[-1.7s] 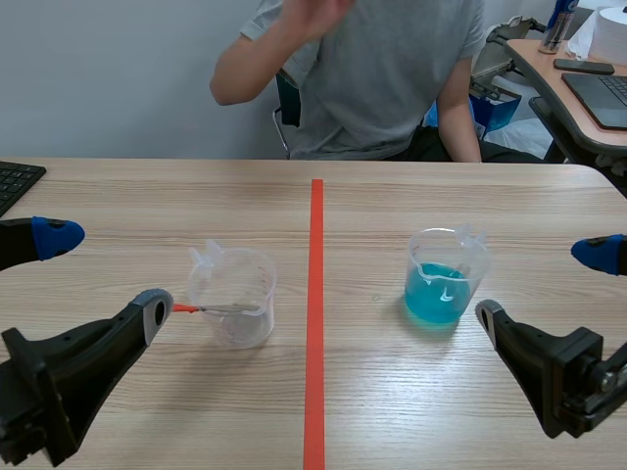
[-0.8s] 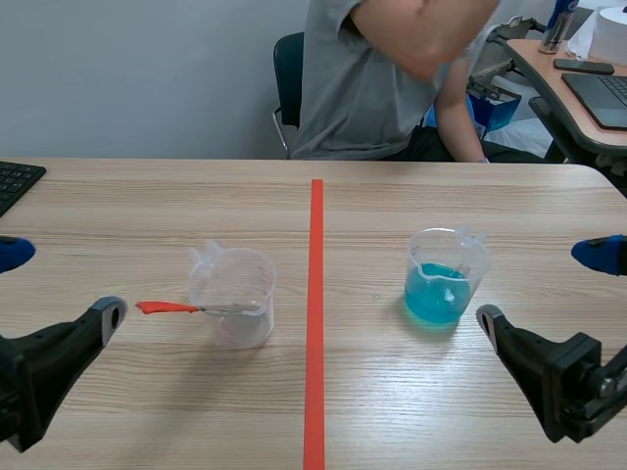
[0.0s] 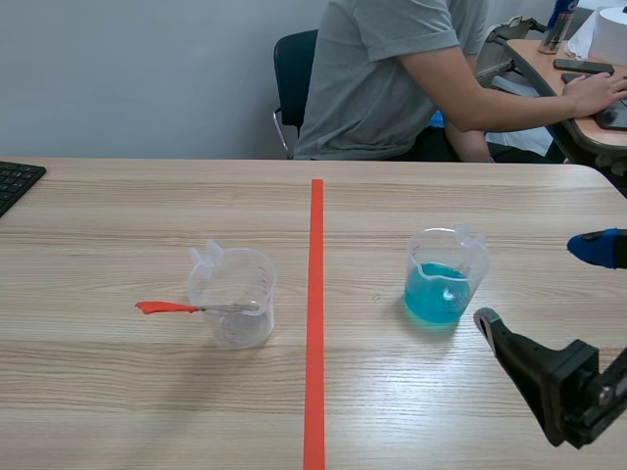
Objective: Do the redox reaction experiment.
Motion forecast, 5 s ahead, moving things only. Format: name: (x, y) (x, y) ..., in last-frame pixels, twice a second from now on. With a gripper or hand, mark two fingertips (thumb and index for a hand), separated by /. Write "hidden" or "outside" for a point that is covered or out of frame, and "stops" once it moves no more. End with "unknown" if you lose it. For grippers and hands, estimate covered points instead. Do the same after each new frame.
metal plate with red tab: (203, 308) (203, 308) (203, 308) hidden hidden hidden (203, 308) hidden hidden hidden (226, 240)
human hand on the left: (609, 75)/(625, 80) (611, 76)/(625, 82) (611, 77)/(625, 84) (606, 76)/(625, 82) (602, 76)/(625, 80) (600, 75)/(625, 80) (600, 75)/(625, 80) (600, 75)/(625, 80) (597, 76)/(625, 80) (592, 77)/(623, 81) (587, 77)/(620, 81)
robot's right gripper: (485, 317)/(569, 251) (437, 288)/(513, 206) (316, 319)/(381, 213) (187, 353)/(250, 221) (141, 361)/(200, 245) (149, 336)/(211, 230) (154, 314)/(214, 213) (178, 274)/(192, 250) (188, 255)/(190, 252) (203, 209)/(205, 207) (202, 167)/(205, 165)

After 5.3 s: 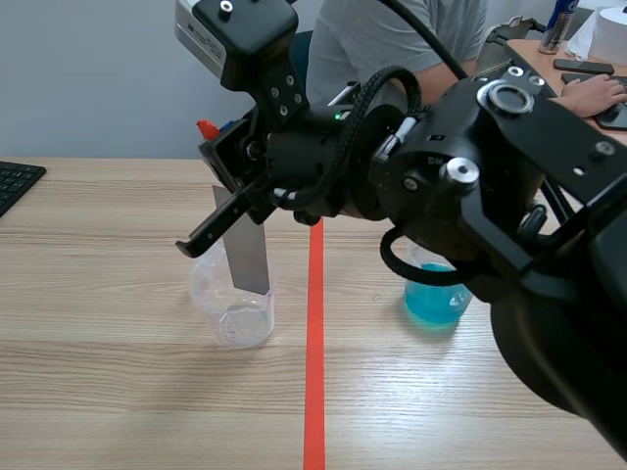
metal plate with red tab: (237, 221) (256, 174) (331, 142) (444, 122) (472, 130) (479, 145) (485, 157) stops
robot's left gripper: outside outside outside outside outside outside outside outside outside (91, 229)/(91, 229) (280, 204)/(280, 204)
robot's right gripper: (209, 151)/(211, 149) (221, 78)/(224, 76) (318, 31)/(321, 29) outside (516, 30)/(518, 28) (521, 43)/(523, 42) (507, 56)/(509, 55) stops

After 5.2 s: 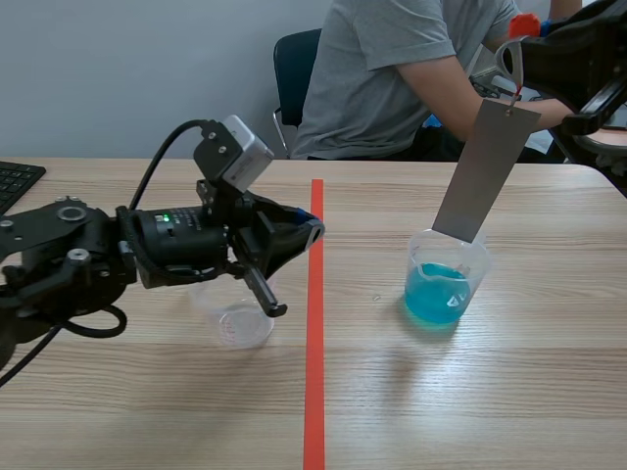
metal plate with red tab: (489, 157) (489, 157) (489, 157) (489, 157) (489, 157) (489, 157) (489, 160) (489, 164) (479, 194) (461, 242) (456, 243)
robot's left gripper: (314, 222)/(314, 222) (377, 212)/(377, 212) (407, 225)/(407, 225) (408, 225)/(408, 225) (409, 224)/(409, 224) (331, 187)/(331, 187) (122, 244)/(122, 244) (14, 377)/(14, 377) outside stops
robot's right gripper: (507, 58)/(509, 56) (507, 58)/(509, 56) (507, 58)/(509, 56) (507, 58)/(509, 56) (507, 58)/(509, 56) (507, 58)/(509, 56) (508, 64)/(509, 62) (508, 64)/(509, 62) (497, 102)/(498, 100) (468, 169)/(469, 168) (467, 178)/(468, 176)

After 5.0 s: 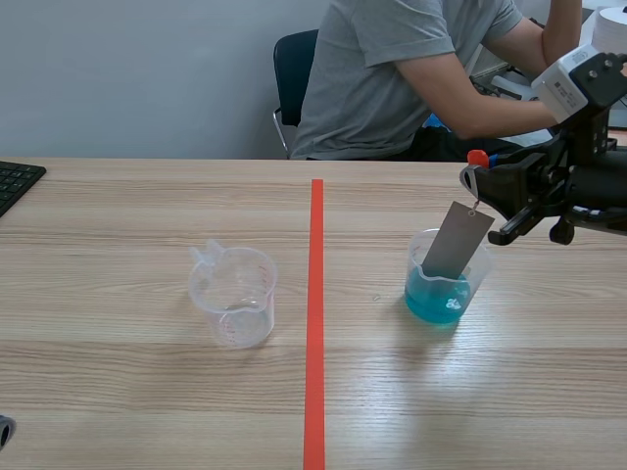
metal plate with red tab: (456, 243) (456, 243) (456, 243) (463, 224) (476, 188) (485, 147) (485, 139) stops
human hand on the left: outside outside outside outside outside (605, 84)/(625, 91) (602, 80)/(625, 86) (602, 80)/(623, 87) (602, 80)/(624, 86) (558, 83)/(576, 91) (503, 87)/(516, 96)
robot's left gripper: outside outside outside outside outside outside outside (107, 251)/(107, 251) (282, 231)/(282, 231) (367, 218)/(367, 218) (420, 205)/(420, 205)
robot's right gripper: (467, 178)/(468, 176) (467, 178)/(468, 177) (467, 178)/(468, 177) (471, 178)/(473, 177) (488, 109)/(490, 108) (500, 45)/(502, 44) (501, 34)/(503, 33) stops

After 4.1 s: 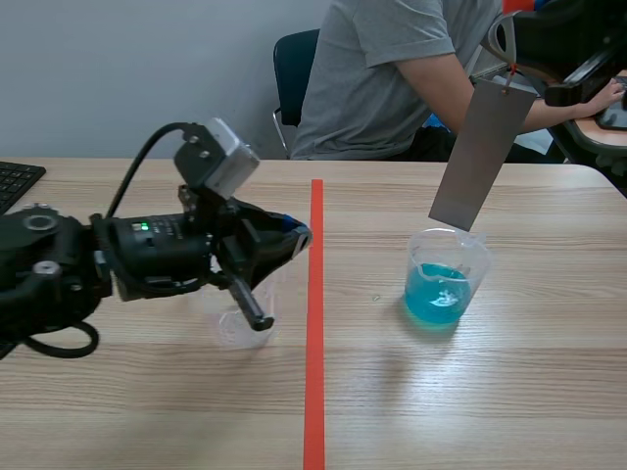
metal plate with red tab: (486, 140) (486, 140) (486, 140) (486, 140) (486, 140) (486, 140) (486, 140) (486, 142) (479, 159) (467, 195) (462, 227)
human hand on the left: (602, 80)/(624, 86) (547, 84)/(564, 92) (492, 87)/(504, 97) (447, 81)/(458, 94) (439, 88)/(447, 103) (419, 65)/(427, 77) (393, 25)/(402, 33) (388, 27)/(398, 36) stops
robot's left gripper: (306, 230)/(306, 230) (380, 213)/(380, 213) (425, 204)/(425, 204) (410, 216)/(410, 216) (409, 215)/(409, 215) (364, 202)/(364, 202) (176, 232)/(176, 232) outside outside outside outside
robot's right gripper: (501, 34)/(503, 33) (501, 35)/(503, 33) (501, 34)/(503, 33) (501, 34)/(503, 33) (501, 35)/(503, 33) (501, 35)/(503, 33) (501, 34)/(503, 33) (501, 35)/(503, 33) (489, 69)/(491, 68) (476, 114)/(478, 113) (461, 168)/(463, 167)

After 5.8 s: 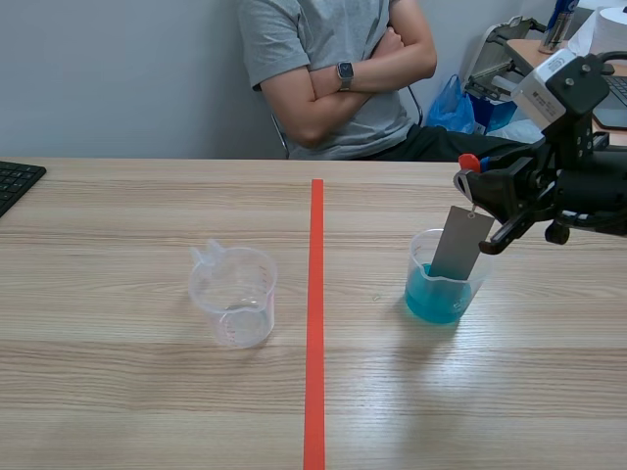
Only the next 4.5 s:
metal plate with red tab: (457, 245) (457, 245) (458, 247) (462, 229) (478, 182) (474, 149) (487, 128) stops
robot's left gripper: outside outside outside outside outside outside outside outside (142, 265)/(142, 265) (315, 230)/(315, 230)
robot's right gripper: (461, 182)/(462, 181) (461, 182)/(462, 181) (461, 186)/(463, 184) (461, 162)/(463, 161) (478, 92)/(480, 91) (480, 39)/(482, 37) (494, 12)/(496, 11) stops

